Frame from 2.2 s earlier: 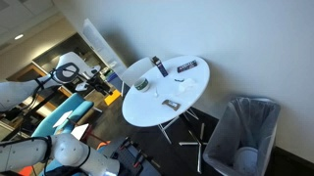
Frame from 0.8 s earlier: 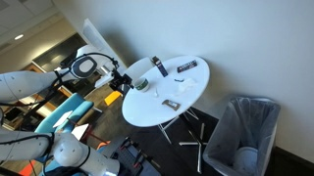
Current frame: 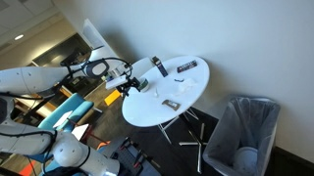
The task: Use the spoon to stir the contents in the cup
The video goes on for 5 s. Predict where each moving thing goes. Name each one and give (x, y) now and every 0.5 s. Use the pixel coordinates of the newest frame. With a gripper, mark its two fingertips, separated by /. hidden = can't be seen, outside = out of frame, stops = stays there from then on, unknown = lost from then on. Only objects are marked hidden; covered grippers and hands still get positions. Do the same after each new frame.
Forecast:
white plastic spoon: (156, 92) (156, 92) (156, 92) (156, 92) (156, 92) (156, 92) (156, 92) (156, 92) (157, 92) (158, 91) (150, 83)
gripper: (140, 91)/(129, 95) (151, 89)/(140, 94) (156, 87)/(146, 92) (159, 85)/(149, 90) (161, 85)/(152, 90) (161, 84)/(152, 89) (161, 84)/(152, 89) (162, 86)/(153, 90) (160, 86)/(156, 88) (159, 87)/(158, 88) (151, 77)/(150, 78)

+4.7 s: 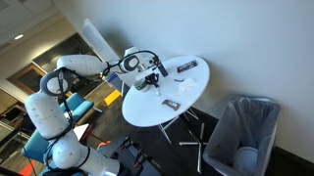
white plastic spoon: (158, 91) (146, 79) (135, 74) (136, 78) (136, 78) (135, 79) (137, 81) (139, 84) stops
gripper: (158, 86)/(157, 87) (146, 73)/(145, 73) (134, 67)/(133, 68) (132, 71)/(131, 72) (132, 72)/(131, 73) (130, 66)/(129, 67) (129, 71)/(128, 72) (131, 75)/(130, 76) (132, 78)/(131, 79) (134, 79)/(134, 80) (136, 79)/(135, 80)

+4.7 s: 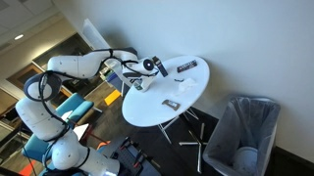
white plastic spoon: (140, 85) (140, 84) (140, 84) (140, 83) (141, 83) (141, 83) (141, 83) (140, 83) (140, 82) (135, 78) (131, 74)
gripper: (135, 79)/(134, 80) (136, 79)/(135, 80) (136, 78)/(136, 79) (135, 78)/(134, 79) (136, 78)/(135, 79) (138, 77)/(137, 78) (138, 77)/(137, 78) (137, 78)/(136, 79) (137, 78)/(136, 79) (138, 77)/(137, 78) (130, 70)/(129, 71)

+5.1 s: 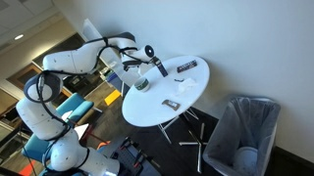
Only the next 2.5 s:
white plastic spoon: (130, 73) (135, 72) (145, 75) (159, 85) (158, 91) (159, 92)
gripper: (126, 67)/(126, 68) (130, 62)/(129, 63) (146, 66)/(145, 67) (156, 77)/(155, 78) (158, 85)/(156, 85) (159, 81)/(151, 83)

